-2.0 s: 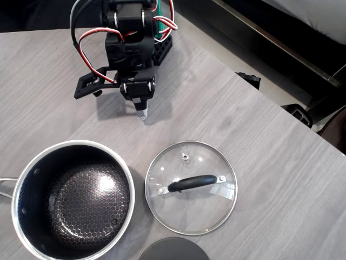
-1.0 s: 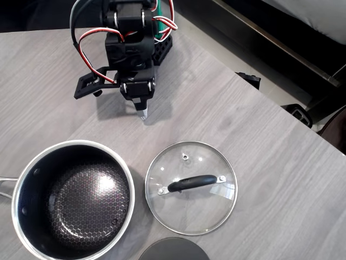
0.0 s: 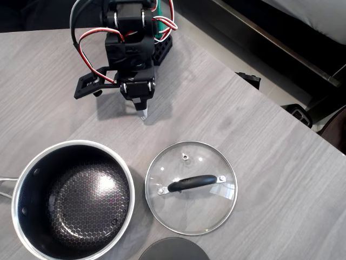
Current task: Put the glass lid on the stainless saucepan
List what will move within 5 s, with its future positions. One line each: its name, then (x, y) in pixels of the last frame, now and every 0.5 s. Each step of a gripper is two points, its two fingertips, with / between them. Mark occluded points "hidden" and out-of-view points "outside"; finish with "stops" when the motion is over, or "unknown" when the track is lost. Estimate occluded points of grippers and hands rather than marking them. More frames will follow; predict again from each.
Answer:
glass lid with black handle: (191, 188) (191, 188) (191, 188) (191, 188) (191, 188) (191, 188) (195, 196) (203, 215) (116, 226) (71, 198) (72, 193)
gripper: (144, 115)/(144, 115) (146, 115)/(146, 115) (167, 110)/(167, 110) (199, 178)/(200, 182) (192, 170)/(196, 189) (193, 171)/(199, 193) (196, 185)/(196, 188) (216, 195)/(217, 197) (123, 206)/(123, 209) (61, 182)/(59, 184) (65, 190)/(64, 192)

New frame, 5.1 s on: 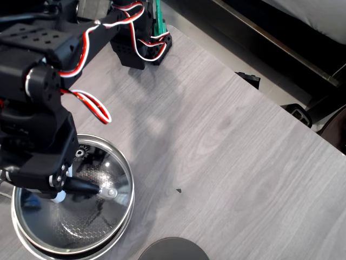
gripper: (66, 191)/(65, 194) (62, 202)/(61, 205) (65, 203)/(63, 207) (73, 183)/(64, 202) (152, 133)/(152, 134) (151, 121)/(151, 121) (149, 116)/(149, 116) (147, 115)/(147, 115) stops

